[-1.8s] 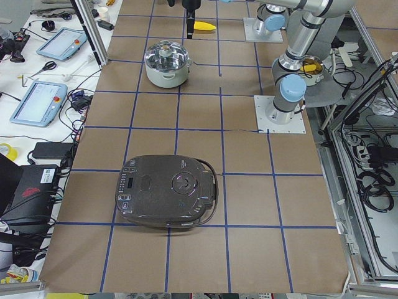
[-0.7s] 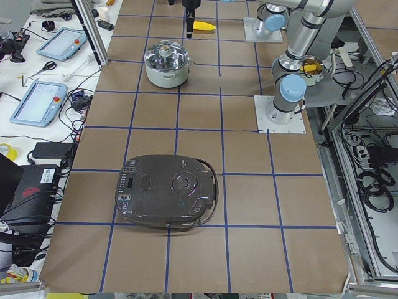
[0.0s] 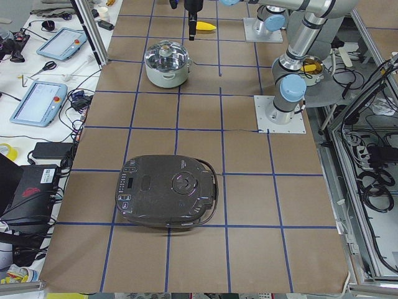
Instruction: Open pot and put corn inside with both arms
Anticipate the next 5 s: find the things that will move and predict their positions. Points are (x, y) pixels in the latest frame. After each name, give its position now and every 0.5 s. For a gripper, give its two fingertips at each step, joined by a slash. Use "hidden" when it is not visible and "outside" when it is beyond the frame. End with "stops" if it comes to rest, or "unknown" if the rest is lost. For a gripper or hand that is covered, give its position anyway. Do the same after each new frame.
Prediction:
glass pot lid: (167, 55) (167, 55) (167, 55) (167, 55) (167, 55) (167, 55) (167, 55) (166, 54) (164, 52) (162, 52) (162, 72)
yellow corn cob: (202, 26) (202, 26) (202, 26) (202, 26) (202, 26) (202, 26) (202, 26) (202, 26) (202, 26) (201, 26) (193, 20)
left gripper: (192, 40)/(192, 37) (192, 40)/(192, 37) (191, 41)/(191, 38) (186, 39)/(187, 36) (180, 42)/(180, 39) (174, 47)/(174, 43) (167, 52)/(167, 48) (164, 52)/(164, 49) (162, 50)/(162, 46) (161, 49)/(161, 46) (160, 70)/(160, 67)
right gripper: outside outside outside outside outside outside outside outside outside (200, 28)/(200, 24) (191, 23)/(191, 19)

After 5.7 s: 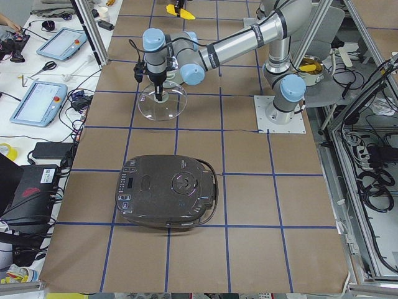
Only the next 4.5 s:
glass pot lid: (162, 101) (169, 117) (172, 122) (174, 126) (175, 129) stops
yellow corn cob: (180, 12) (163, 20) (162, 32) (163, 44) (165, 54) (166, 61) (167, 64) stops
left gripper: (159, 100)/(159, 97) (168, 117)/(168, 113) (170, 122)/(170, 118) (172, 125)/(172, 121) (174, 127)/(174, 123) (174, 128)/(174, 124) (173, 123)/(173, 118) (171, 108)/(171, 103) (168, 94)/(168, 89) (174, 65)/(174, 61)
right gripper: (178, 16)/(179, 12) (161, 25)/(162, 20) (160, 37)/(161, 32) (162, 49)/(162, 44) (163, 55)/(163, 50) (163, 51)/(163, 47) (163, 49)/(163, 45) outside outside outside

